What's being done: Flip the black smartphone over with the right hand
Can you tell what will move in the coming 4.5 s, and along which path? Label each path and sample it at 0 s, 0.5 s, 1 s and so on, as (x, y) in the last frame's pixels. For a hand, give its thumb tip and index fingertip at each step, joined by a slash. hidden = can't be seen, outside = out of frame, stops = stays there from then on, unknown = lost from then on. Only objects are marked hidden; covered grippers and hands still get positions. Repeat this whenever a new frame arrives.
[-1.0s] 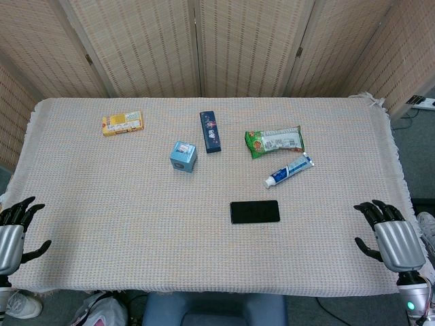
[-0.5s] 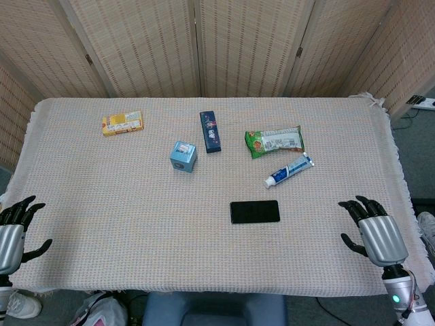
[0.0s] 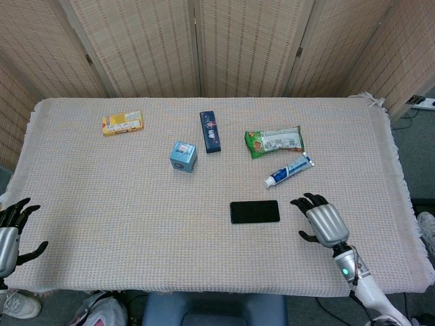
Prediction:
black smartphone with teal back: (255, 212) (255, 212) (255, 211) (254, 209) (253, 209) (252, 213) (250, 205) stops
left robot hand: (48, 242)/(40, 206) (41, 244)/(33, 209) (38, 245)/(30, 209) (37, 245)/(29, 210) (36, 244)/(28, 209) (36, 244)/(27, 209) (35, 245)/(27, 209) (31, 246)/(23, 210) (35, 243)/(27, 208) (41, 240)/(33, 204)
right robot hand: (299, 232)/(290, 202) (263, 225)/(253, 202) (257, 225)/(246, 202) (255, 221)/(246, 201) (255, 220)/(245, 201) (257, 222)/(245, 206) (252, 210)/(242, 197) (247, 196)/(237, 184) (277, 196)/(268, 176) (319, 206)/(312, 173)

